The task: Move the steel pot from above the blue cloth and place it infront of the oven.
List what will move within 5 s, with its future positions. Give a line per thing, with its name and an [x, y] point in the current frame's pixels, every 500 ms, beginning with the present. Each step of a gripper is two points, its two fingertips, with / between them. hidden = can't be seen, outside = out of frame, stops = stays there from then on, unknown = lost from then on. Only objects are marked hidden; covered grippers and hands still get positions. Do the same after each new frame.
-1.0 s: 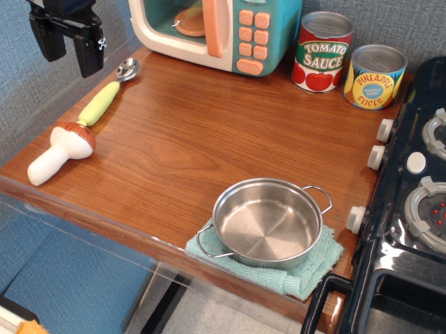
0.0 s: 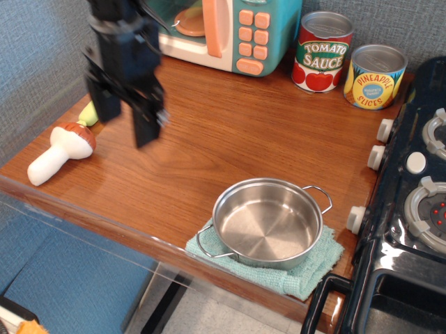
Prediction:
steel pot: [267, 224] [267, 224] [267, 224] [259, 222] [231, 216] [229, 180] [221, 116] [203, 101] [191, 94] stops
black robot gripper: [107, 120]/[146, 144] [178, 172]/[220, 208] [192, 195]/[233, 229] [180, 201]/[217, 228] [173, 212]/[191, 223] [175, 168]/[187, 177] [169, 100]/[181, 109] [160, 90]/[170, 96] [151, 90]/[160, 94] [135, 81]/[168, 88] [130, 63]/[169, 74]

